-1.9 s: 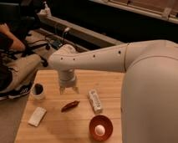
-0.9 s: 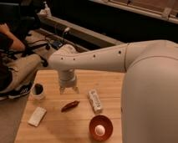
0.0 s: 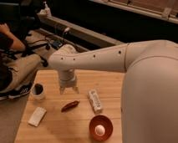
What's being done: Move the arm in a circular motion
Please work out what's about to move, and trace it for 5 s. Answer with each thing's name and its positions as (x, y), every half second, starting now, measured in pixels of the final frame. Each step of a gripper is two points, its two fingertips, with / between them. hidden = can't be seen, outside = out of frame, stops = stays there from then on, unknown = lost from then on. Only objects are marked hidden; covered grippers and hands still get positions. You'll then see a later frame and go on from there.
robot's right gripper: (63, 94)/(80, 92) (63, 94)/(80, 92) (60, 89)/(77, 86) (57, 67)/(73, 65) (81, 60)/(95, 60) (106, 76)/(122, 79) (87, 99)/(104, 98) (56, 102)/(73, 94) (48, 72)/(62, 64) (74, 51)/(87, 46) (101, 55)/(116, 53)

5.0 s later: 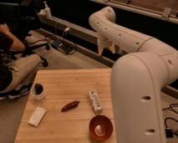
robot's right gripper: (101, 55)/(116, 53) (105, 84)/(122, 84) (72, 120)/(90, 114) (39, 132)/(57, 119) (47, 85)/(62, 76) (81, 59)/(95, 55) (106, 68)/(121, 68) (97, 86)/(113, 84) (59, 98)/(75, 89) (41, 83)/(54, 73) (63, 61)/(76, 54)

